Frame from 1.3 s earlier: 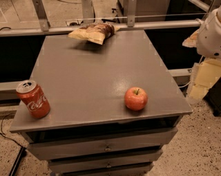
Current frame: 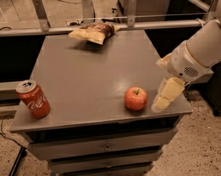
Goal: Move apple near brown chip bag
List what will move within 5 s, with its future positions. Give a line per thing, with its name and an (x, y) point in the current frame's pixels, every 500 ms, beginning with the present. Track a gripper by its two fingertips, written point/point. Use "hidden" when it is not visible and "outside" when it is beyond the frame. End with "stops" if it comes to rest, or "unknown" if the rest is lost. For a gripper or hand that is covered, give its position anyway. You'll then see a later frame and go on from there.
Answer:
red apple: (136, 99) (136, 99) (136, 99) (138, 94) (139, 90) (144, 81) (147, 73) (148, 60) (147, 39) (137, 30) (127, 27)
robot gripper with yellow fingers: (155, 110)/(156, 63) (142, 115)/(146, 71) (130, 120)/(136, 78) (131, 111)/(135, 80) (131, 101)/(133, 82) (136, 92)/(138, 72) (138, 84)/(141, 64) (140, 71)/(143, 52) (138, 49)/(143, 32) (129, 39)/(133, 24) (120, 35)/(124, 22)

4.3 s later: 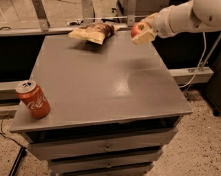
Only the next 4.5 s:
red apple: (140, 31) (130, 28) (124, 30) (120, 33) (115, 36) (116, 38) (116, 39) (115, 41) stops
robot gripper with yellow fingers: (132, 40)/(136, 24) (123, 36)/(127, 23) (117, 36)/(121, 24) (112, 39)/(116, 27) (108, 41)/(112, 29) (107, 43)/(111, 29) (106, 45)/(110, 28) (105, 47)/(112, 26) (112, 47)/(122, 21) (124, 45)/(136, 18)

